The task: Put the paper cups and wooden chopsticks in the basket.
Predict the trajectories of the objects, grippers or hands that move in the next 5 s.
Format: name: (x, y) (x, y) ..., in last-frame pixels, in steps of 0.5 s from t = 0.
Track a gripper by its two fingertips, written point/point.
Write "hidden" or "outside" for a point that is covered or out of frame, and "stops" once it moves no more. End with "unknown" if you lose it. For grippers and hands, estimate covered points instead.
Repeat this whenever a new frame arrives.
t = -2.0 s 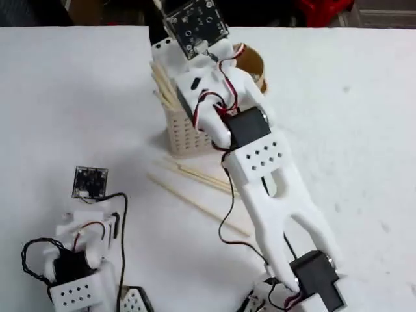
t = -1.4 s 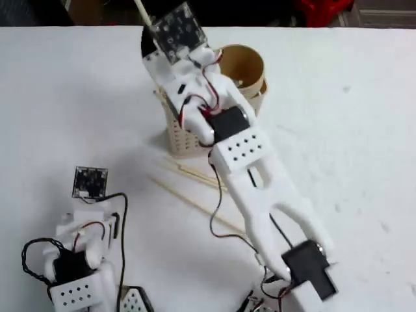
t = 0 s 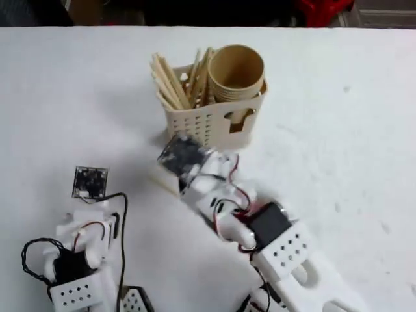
wooden chopstick: (199, 205) hidden hidden hidden hidden hidden (162, 44) (161, 48) (169, 68) (179, 87) (178, 96)
right gripper: (182, 182)/(198, 162) (192, 208)/(203, 190) (195, 205)/(198, 201) (186, 197)/(190, 192) (175, 160)/(180, 156) (162, 105)/(168, 101) (149, 49)/(156, 46) (150, 32)/(158, 29) (164, 63)/(171, 60) (176, 74)/(190, 68) (186, 121)/(211, 101)

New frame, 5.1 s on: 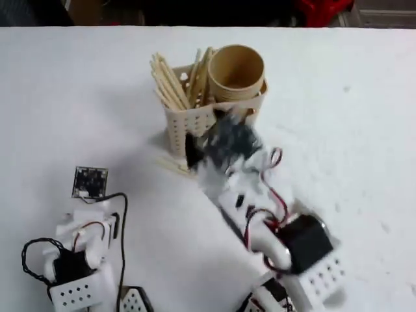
wooden chopstick: (218, 179) hidden hidden hidden hidden (214, 197) (214, 197) (212, 197) hidden hidden hidden
wooden chopstick: (211, 184) hidden hidden hidden hidden (204, 205) (202, 205) (198, 205) stops
wooden chopstick: (234, 189) (234, 189) hidden hidden hidden (222, 198) (222, 199) (221, 200) hidden hidden hidden
right gripper: (188, 132)/(215, 109) (202, 194)/(215, 174) (208, 201)/(218, 185) (209, 201)/(216, 187) (207, 201)/(213, 190) (206, 201)/(210, 193) (202, 197)/(208, 187) (196, 190)/(205, 177) stops

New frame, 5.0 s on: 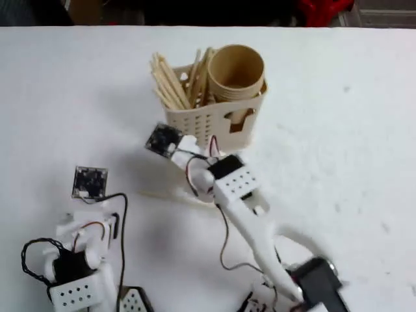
wooden chopstick: hidden hidden (214, 194) (213, 193) (213, 193) (213, 193) (203, 174) (175, 99) (159, 50) (166, 55) (169, 65)
right gripper: (195, 189)/(204, 174) (200, 193)/(209, 179) (207, 194)/(213, 183) (208, 193)/(213, 186) (204, 193)/(210, 184) (203, 190)/(207, 185) (196, 172)/(200, 167) (172, 102)/(178, 98) (149, 44)/(157, 41) (152, 40)/(160, 37) (171, 72)/(181, 67)

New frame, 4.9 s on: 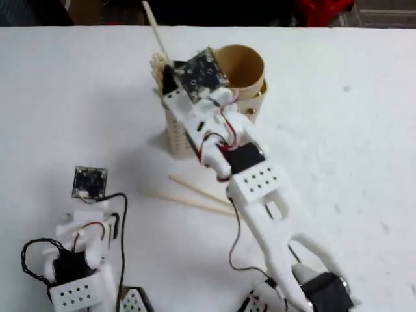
wooden chopstick: (167, 57) (176, 97) (176, 97) (176, 97) (176, 97) (176, 97) (176, 97) hidden hidden (176, 97) (176, 97)
wooden chopstick: (196, 205) (196, 205) (196, 205) (196, 205) (195, 201) (183, 166) (171, 131) (160, 84) (160, 54) (177, 54) (186, 79)
right gripper: (166, 64)/(174, 61) (190, 101)/(211, 88) (188, 155)/(202, 141) (186, 208)/(194, 194) (190, 201)/(193, 196) (178, 166)/(182, 161) (165, 131)/(171, 126) (154, 84)/(161, 79) (149, 43)/(157, 38) (160, 30)/(174, 24) (167, 98)/(182, 86)

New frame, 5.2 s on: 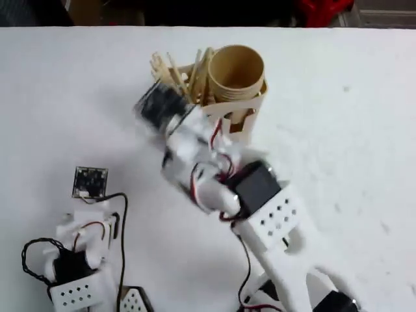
wooden chopstick: hidden hidden (218, 194) hidden hidden (181, 65) (170, 58) (183, 95) stops
right gripper: (166, 144)/(181, 128) (194, 192)/(205, 175) (201, 188)/(206, 180) (198, 174)/(202, 169) (182, 107)/(188, 102) (163, 40)/(172, 36) (155, 38)/(166, 33) (182, 82)/(197, 73) (225, 145)/(233, 141) (257, 194)/(263, 191) (268, 213)/(274, 211)

